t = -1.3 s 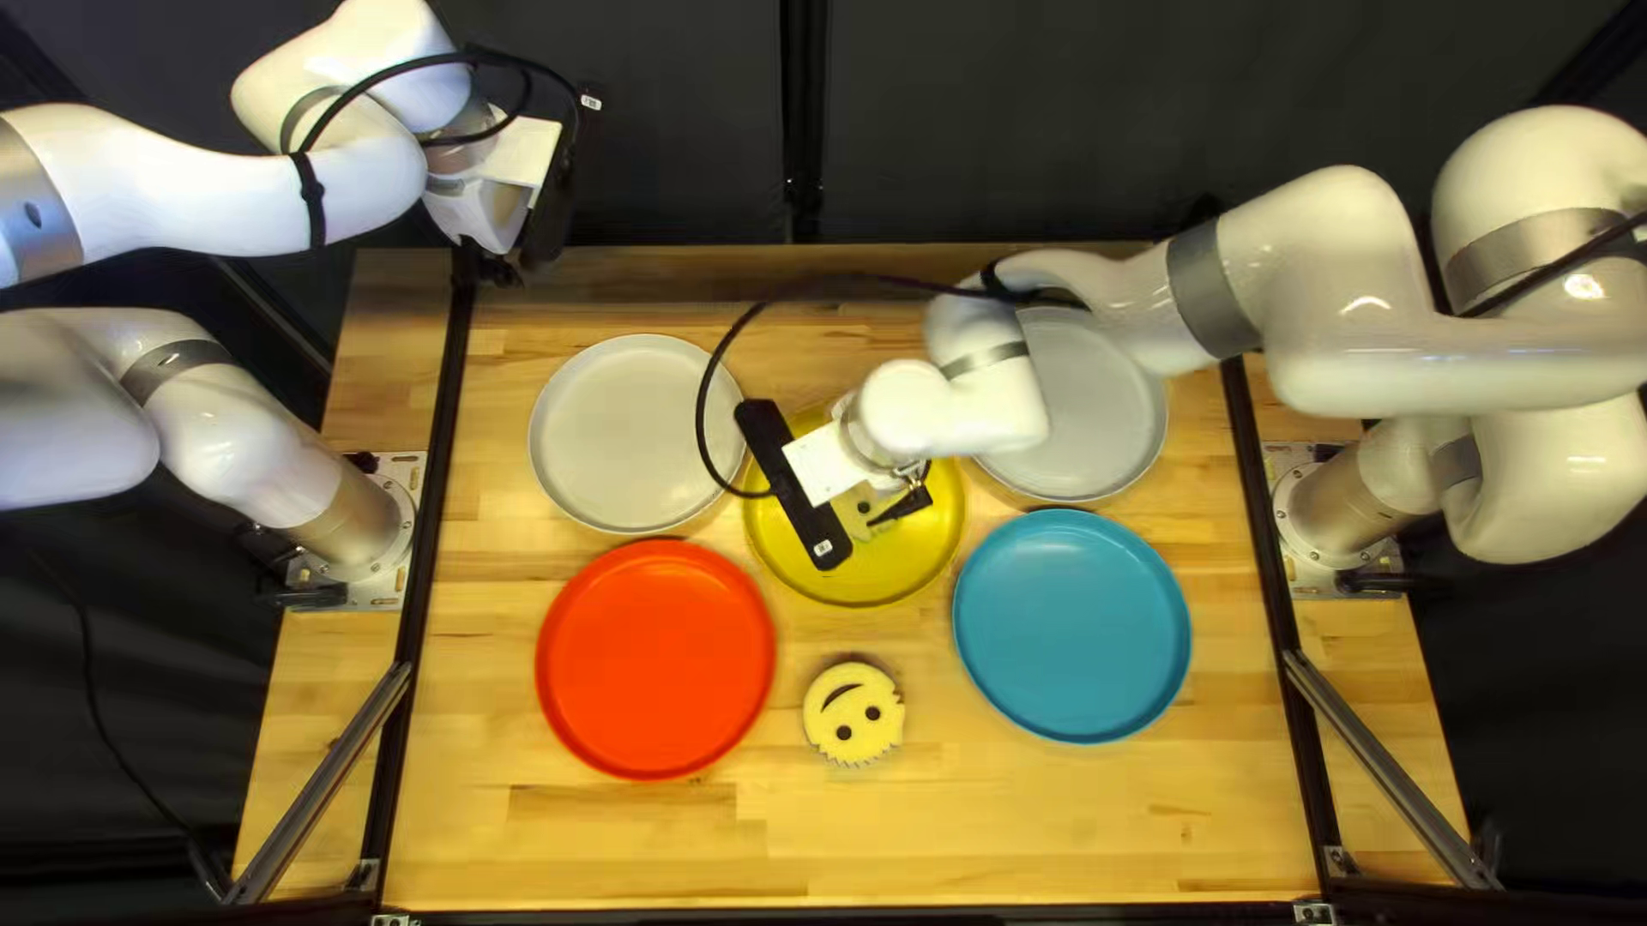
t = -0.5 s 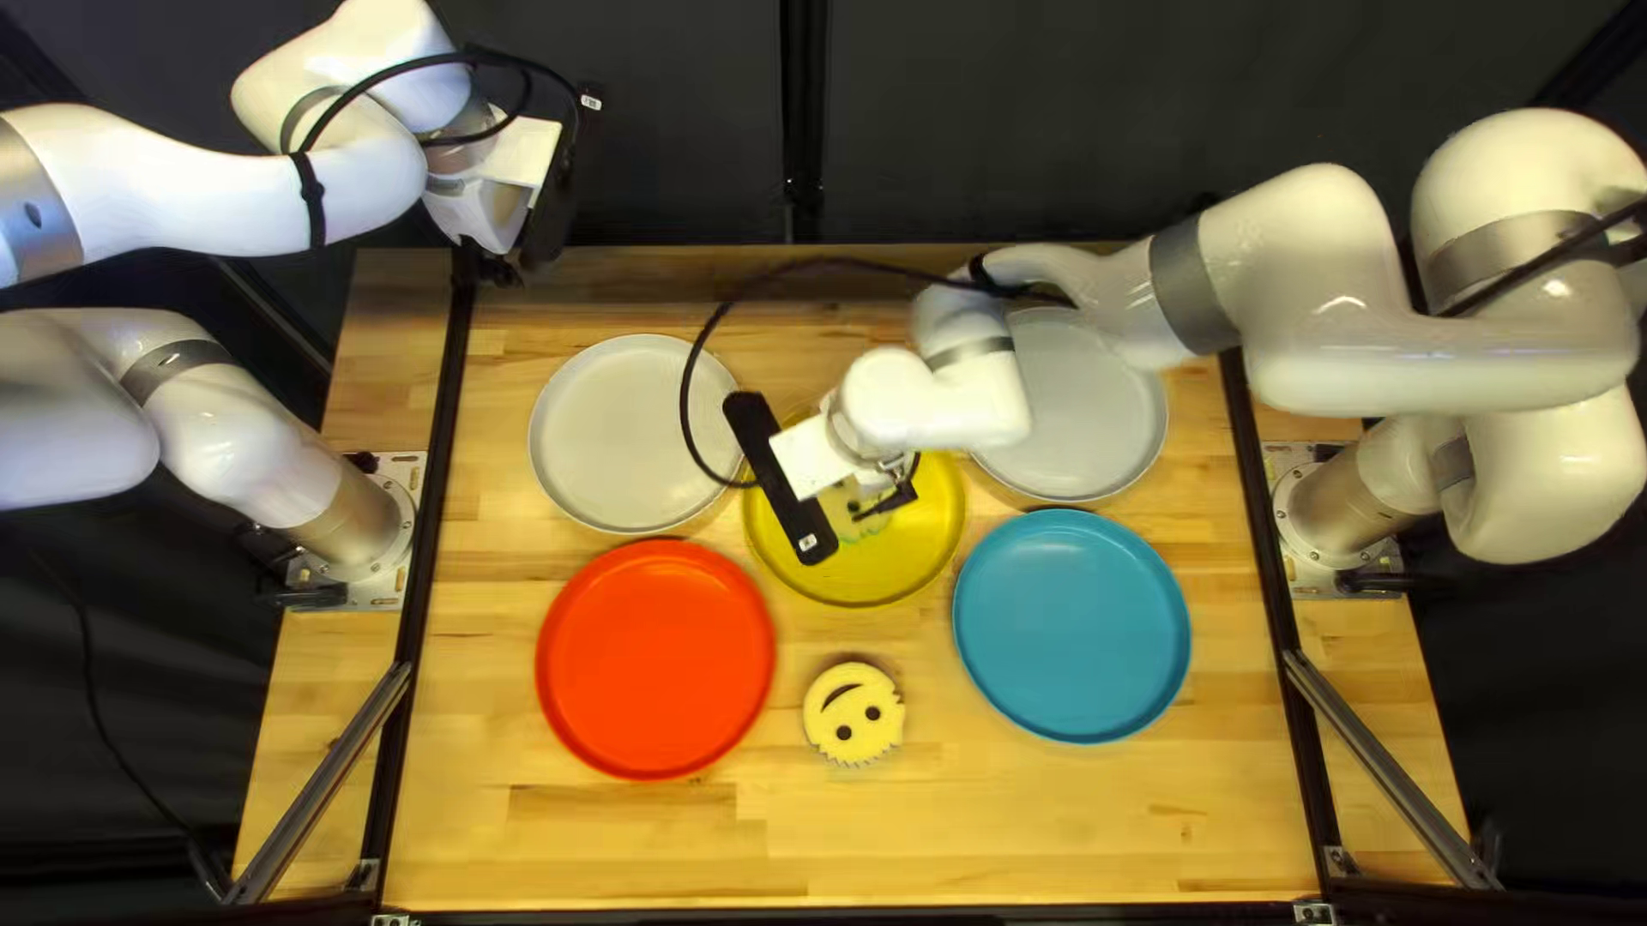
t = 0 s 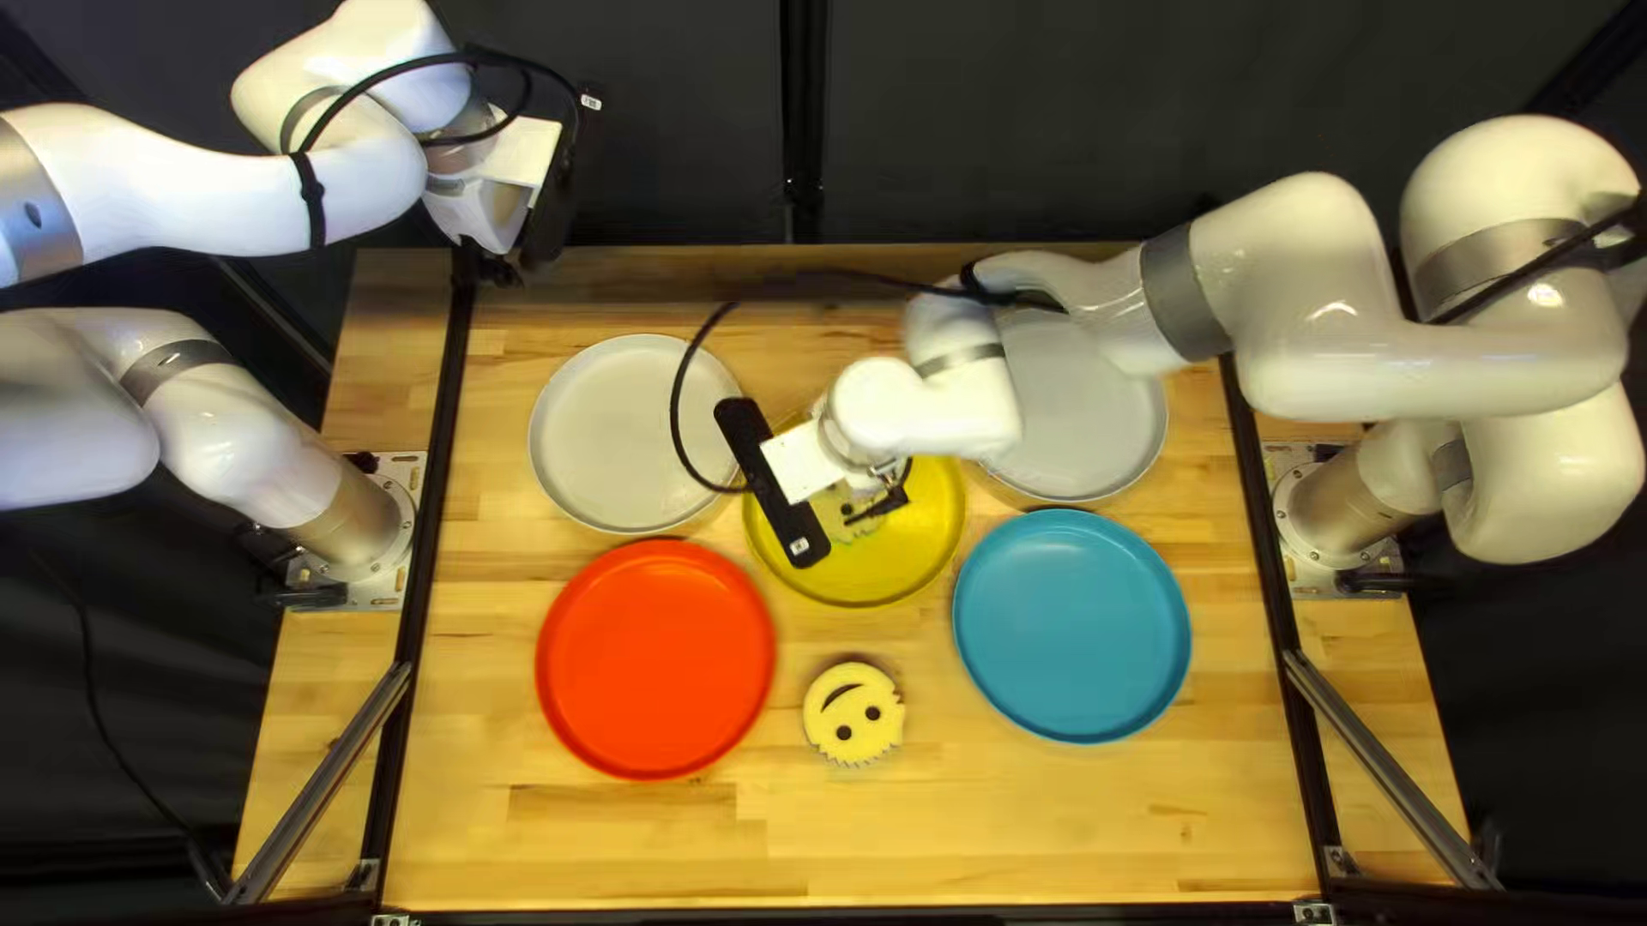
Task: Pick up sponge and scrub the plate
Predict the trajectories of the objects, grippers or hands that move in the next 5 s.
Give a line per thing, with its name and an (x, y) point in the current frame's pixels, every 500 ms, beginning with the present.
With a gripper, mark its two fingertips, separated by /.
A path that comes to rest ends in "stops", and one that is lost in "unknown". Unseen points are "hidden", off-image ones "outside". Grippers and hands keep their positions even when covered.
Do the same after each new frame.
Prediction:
yellow and green smiley sponge: (849, 507) (858, 514) (866, 522) (875, 530) (821, 527) (838, 527) (860, 527) (835, 513) (870, 504) (867, 495) (850, 483)
robot's right gripper: (842, 460)/(842, 460) (834, 426)/(834, 426) (840, 489)/(840, 489) (872, 487)/(872, 487) (821, 485)/(821, 485) (866, 491)/(866, 491) (856, 482)/(856, 482) (814, 465)/(814, 465) (877, 465)/(877, 465) (862, 455)/(862, 455) (822, 442)/(822, 442)

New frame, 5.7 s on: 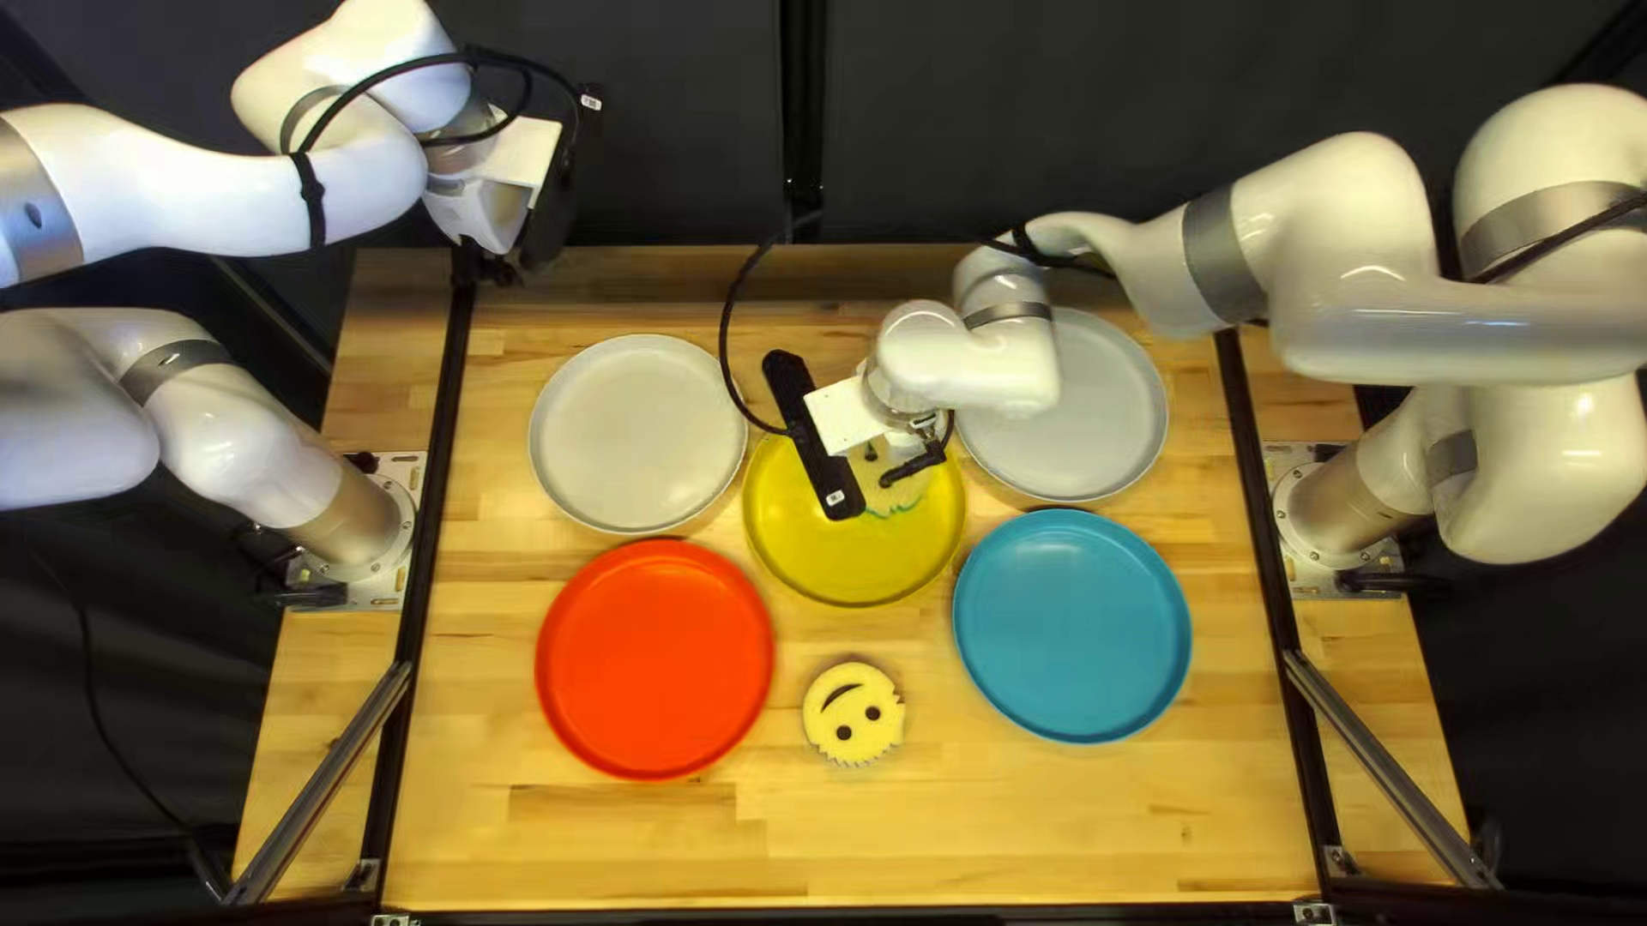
yellow and green smiley sponge: (888, 476) (841, 468) (885, 466) (863, 463) (852, 466) (858, 480) (833, 483) (844, 500) (890, 504) (858, 519) (854, 535)
robot's right gripper: (883, 435)/(883, 435) (835, 427)/(835, 427) (879, 425)/(879, 425) (857, 422)/(857, 422) (846, 423)/(846, 423) (892, 445)/(892, 445) (825, 442)/(825, 442) (829, 459)/(829, 459) (896, 459)/(896, 459) (833, 469)/(833, 469) (845, 492)/(845, 492)

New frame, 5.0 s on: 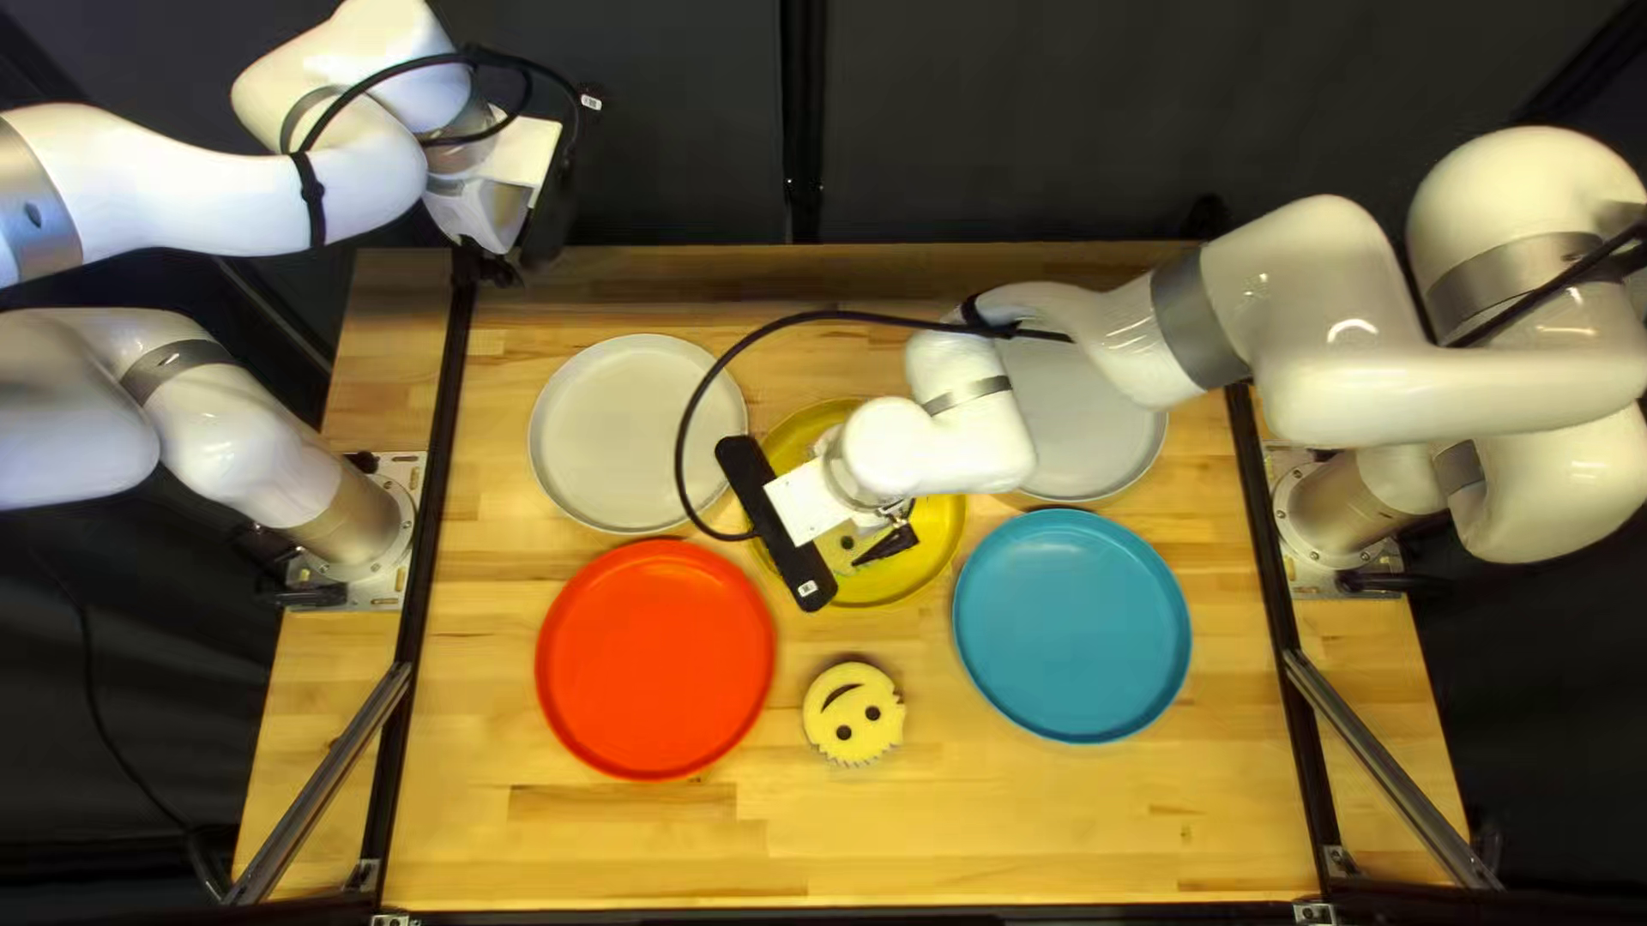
yellow and green smiley sponge: (854, 535) (879, 523) (821, 520) (871, 537) (894, 519) (841, 507) (839, 490) (863, 444) (860, 377) (857, 319) (857, 319)
robot's right gripper: (843, 492)/(843, 492) (875, 477)/(875, 477) (813, 475)/(813, 475) (854, 494)/(854, 494) (896, 473)/(896, 473) (828, 463)/(828, 463) (834, 460)/(834, 460) (867, 388)/(867, 388) (867, 283)/(867, 283) (901, 306)/(893, 237) (1042, 259)/(1036, 189)

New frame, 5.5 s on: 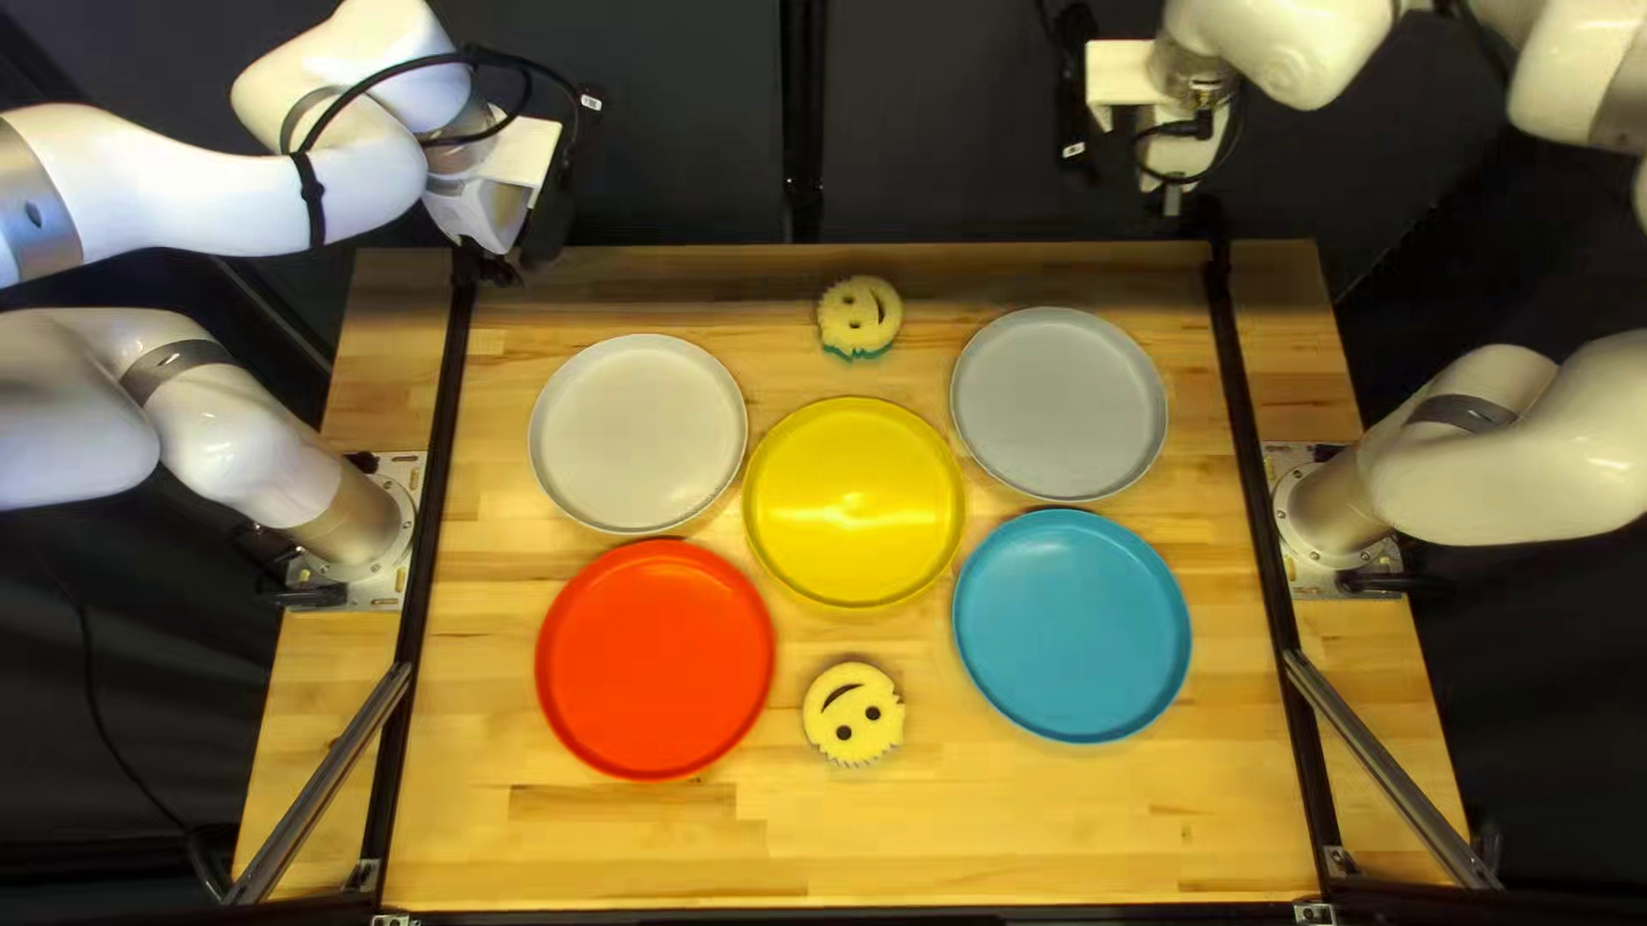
robot's left gripper: (533, 204)/(506, 279) (533, 204)/(506, 279) (533, 204)/(506, 279) (533, 204)/(506, 279) (533, 204)/(506, 279) (533, 204)/(506, 279) (533, 204)/(506, 279) (533, 204)/(506, 279) (571, 249)/(543, 325) (628, 300)/(597, 379) (628, 300)/(597, 379)

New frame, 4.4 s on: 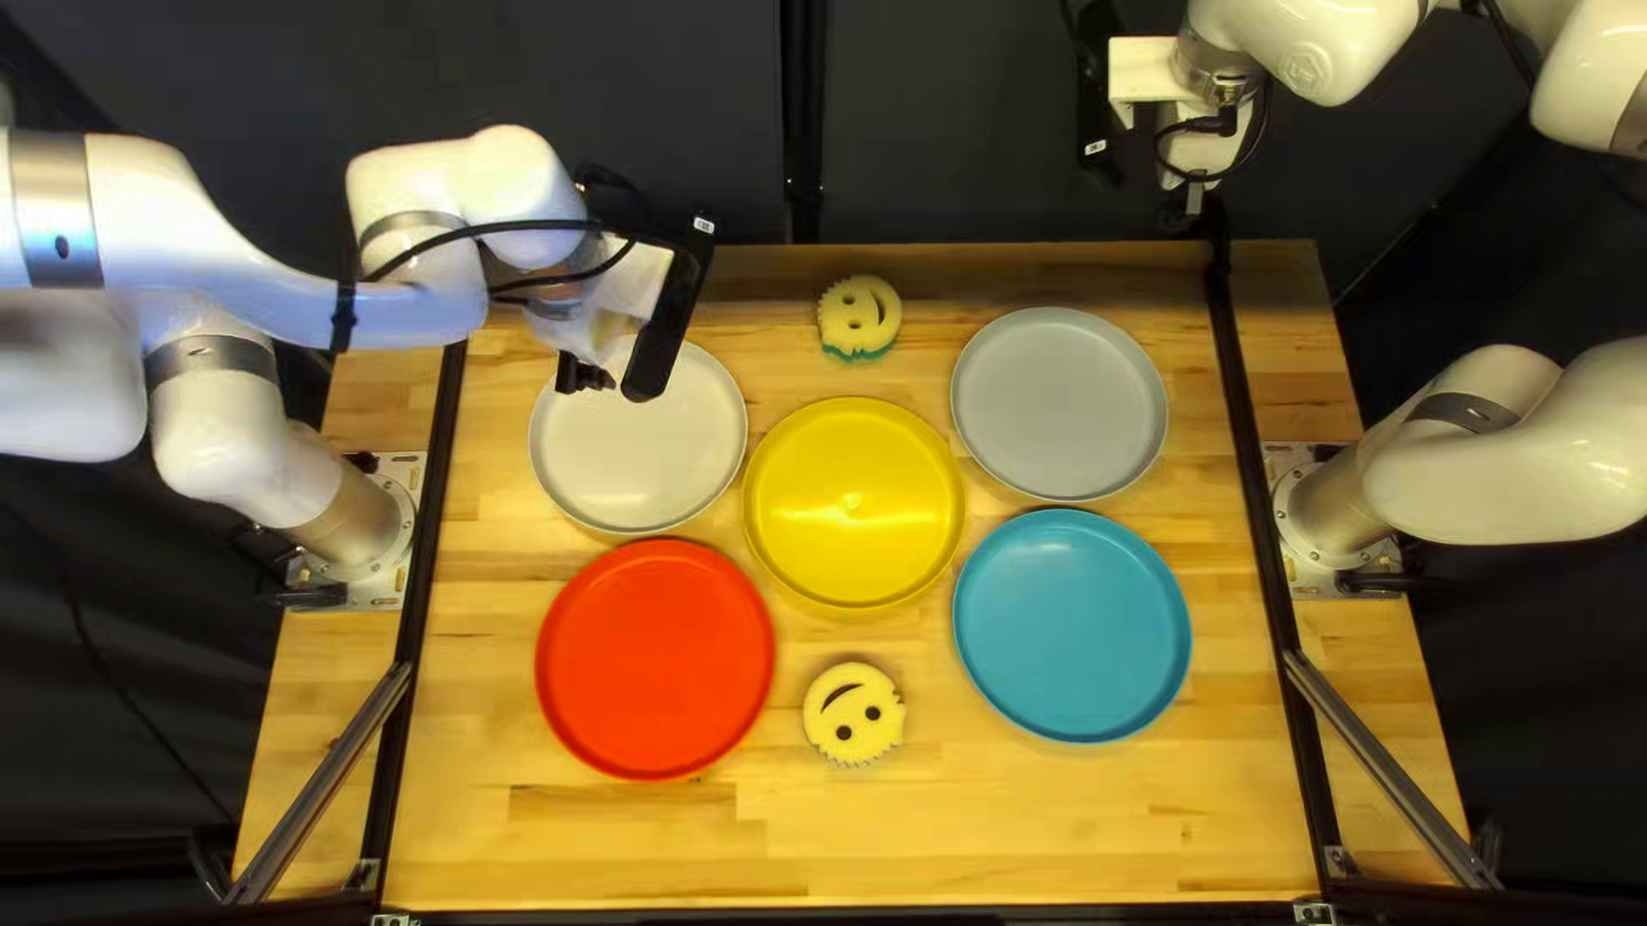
robot's left gripper: (628, 300)/(597, 379) (628, 300)/(597, 379) (683, 374)/(654, 455) (715, 425)/(686, 508) (745, 473)/(715, 559) (806, 586)/(772, 673) (816, 605)/(781, 693) (852, 692)/(813, 780) (854, 695)/(815, 779) (837, 736)/(837, 736) (836, 735)/(836, 735)

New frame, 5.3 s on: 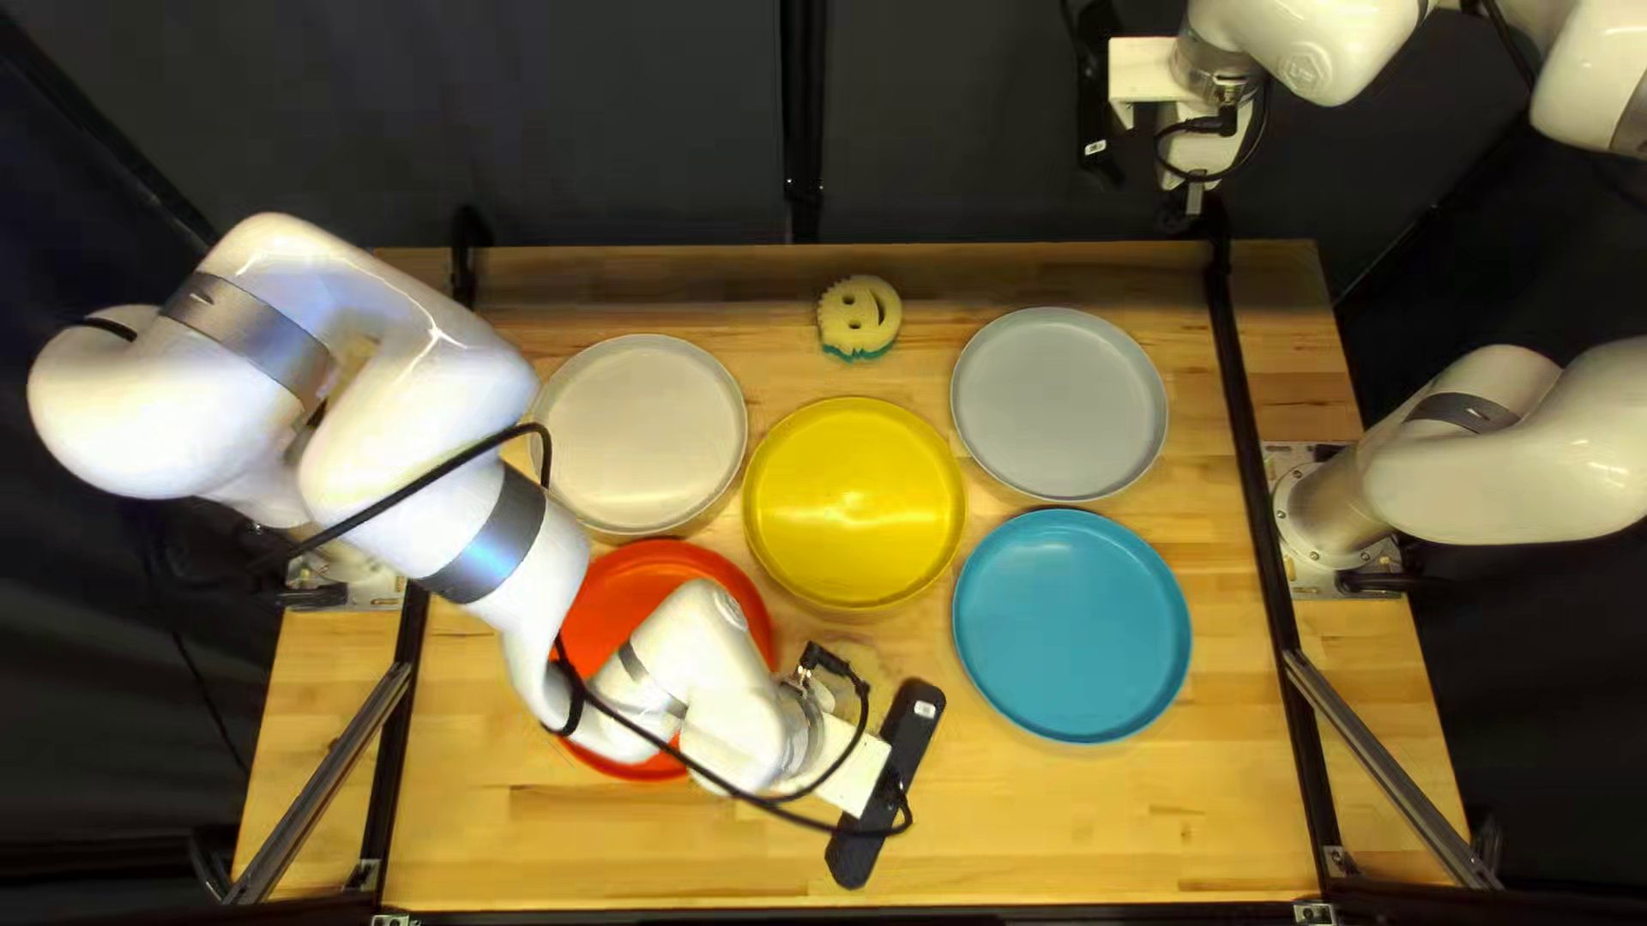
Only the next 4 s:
yellow and grey smiley sponge: (839, 689) (835, 694) (830, 698) (799, 679) (745, 669) (717, 675) stops
robot's left gripper: (826, 718)/(826, 718) (816, 693)/(816, 693) (834, 718)/(834, 718) (792, 699)/(792, 699) (732, 700)/(732, 700) (704, 704)/(704, 704) (694, 714)/(694, 714) (696, 707)/(696, 707) (703, 700)/(703, 700)

